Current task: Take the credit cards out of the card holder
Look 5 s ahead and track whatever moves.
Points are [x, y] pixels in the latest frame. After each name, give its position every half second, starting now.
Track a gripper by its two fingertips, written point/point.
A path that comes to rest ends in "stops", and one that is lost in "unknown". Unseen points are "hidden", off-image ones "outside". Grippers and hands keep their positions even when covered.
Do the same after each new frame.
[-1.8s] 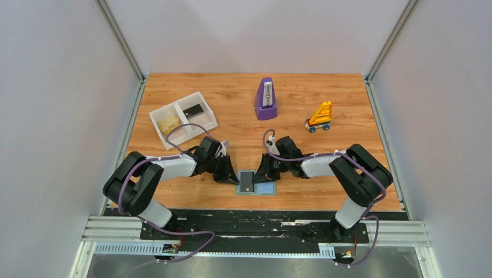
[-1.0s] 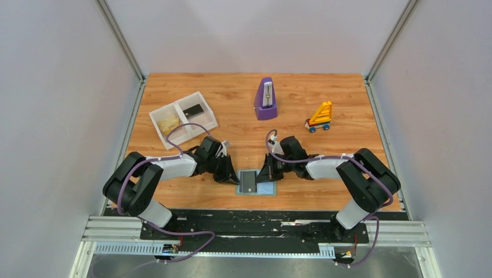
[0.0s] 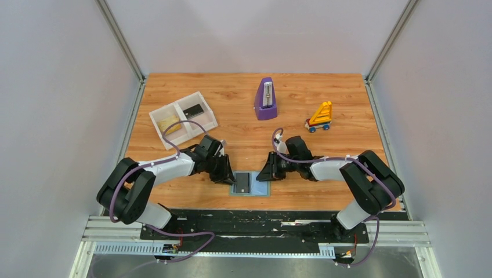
black credit card: [241, 183] [242, 183] [244, 183] [245, 183] [247, 183] [249, 184] [252, 184] [259, 178] [260, 158] [259, 149] [260, 148]
robot's left gripper: [232, 183]/[236, 182] [233, 182]/[237, 181] [238, 182]/[238, 182] [238, 182]/[238, 182] [240, 182]/[240, 182] [240, 182]/[240, 182] [240, 182]/[240, 182] [240, 182]/[242, 181] [243, 163]/[252, 159] [250, 155]/[255, 152] [253, 151]/[253, 150]
robot's right gripper: [256, 178]/[258, 179] [250, 179]/[252, 179] [249, 180]/[252, 181] [250, 181]/[250, 181] [252, 181]/[253, 181] [255, 182]/[255, 182] [256, 182]/[257, 182] [264, 176]/[264, 176] [265, 159]/[266, 159] [263, 152]/[263, 152] [266, 151]/[266, 152]

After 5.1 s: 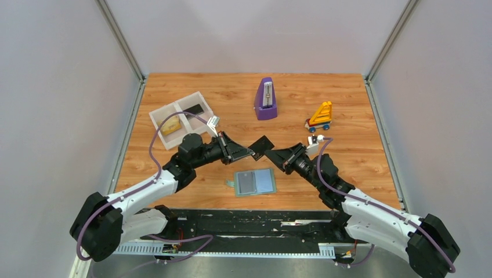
black credit card: [261, 147] [245, 129] [207, 116] [187, 111] [190, 113] [190, 112] [189, 112] [190, 114] [190, 114] hidden [190, 114]
robot's left gripper: [252, 151]/[252, 151] [237, 130]/[237, 130] [197, 116]/[197, 116] [183, 109]/[183, 109] [186, 112]/[186, 112] [187, 109]/[187, 109] [182, 109]/[186, 107] [181, 108]/[187, 104] [181, 103]/[188, 99] [214, 153]/[223, 151] [223, 180]/[232, 179]
robot's right gripper: [266, 152]/[266, 152] [270, 154]/[273, 160] [274, 164]/[281, 165] [274, 161]/[285, 161] [271, 157]/[284, 157] [267, 152]/[283, 153] [266, 149]/[282, 150] [265, 149]/[281, 150] [257, 158]/[272, 161] [256, 168]/[270, 171] [256, 172]/[271, 175]

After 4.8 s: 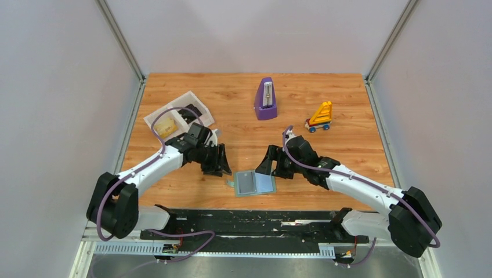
robot's left gripper: [222, 174]/[231, 173] [227, 181]/[234, 180] [233, 183]/[233, 183] [235, 178]/[235, 178] [235, 179]/[235, 179] [232, 180]/[232, 180] [229, 181]/[230, 181] [229, 177]/[232, 177] [238, 175]/[238, 175] stops
robot's right gripper: [256, 171]/[271, 174] [252, 174]/[268, 177] [244, 176]/[261, 178] [245, 182]/[262, 182] [243, 184]/[260, 184] [249, 182]/[266, 182] [262, 179]/[278, 180] [255, 173]/[264, 173] [257, 173]/[261, 173] [253, 179]/[257, 180] [252, 179]/[255, 180]

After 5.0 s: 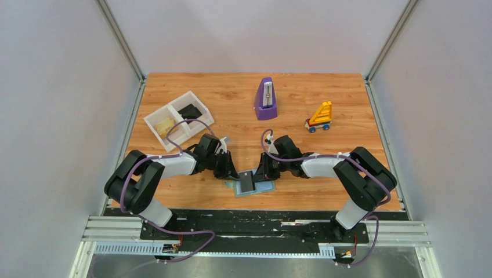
black credit card: [247, 181] [248, 182] [253, 180] [256, 179] [258, 179] [258, 180] [258, 181] [256, 178] [229, 142] [198, 111] [190, 112]
robot's left gripper: [239, 179]/[240, 179] [239, 179]/[240, 179] [239, 179]/[240, 179] [236, 180]/[240, 178] [241, 164]/[248, 163] [249, 161]/[254, 162] [254, 169]/[257, 171] [254, 173]/[254, 173] [226, 131]/[226, 131] [185, 99]/[185, 99] [178, 100]/[178, 100]
robot's right gripper: [252, 179]/[255, 180] [254, 180]/[254, 180] [258, 179]/[259, 179] [261, 175]/[262, 175] [264, 177]/[265, 177] [264, 178]/[264, 178] [264, 179]/[264, 179] [264, 176]/[265, 176] [265, 166]/[275, 162] [263, 165]/[274, 163] [257, 159]/[270, 159]

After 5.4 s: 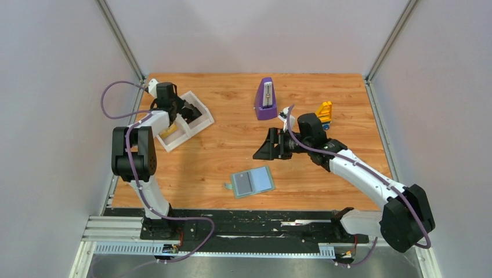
robot's left gripper: [179, 101]/[179, 101] [179, 104]/[181, 102] [175, 99]/[180, 94] [175, 94]/[183, 88] [198, 136]/[207, 132] [211, 174]/[221, 171] [221, 187]/[231, 184] [230, 183]/[230, 183] stops
robot's right gripper: [254, 156]/[267, 156] [253, 155]/[266, 154] [254, 155]/[266, 154] [253, 157]/[267, 159] [255, 160]/[267, 163] [253, 165]/[266, 169] [252, 169]/[266, 172] [245, 175]/[262, 177] [240, 180]/[255, 181] [237, 183]/[251, 183] [239, 184]/[251, 185]

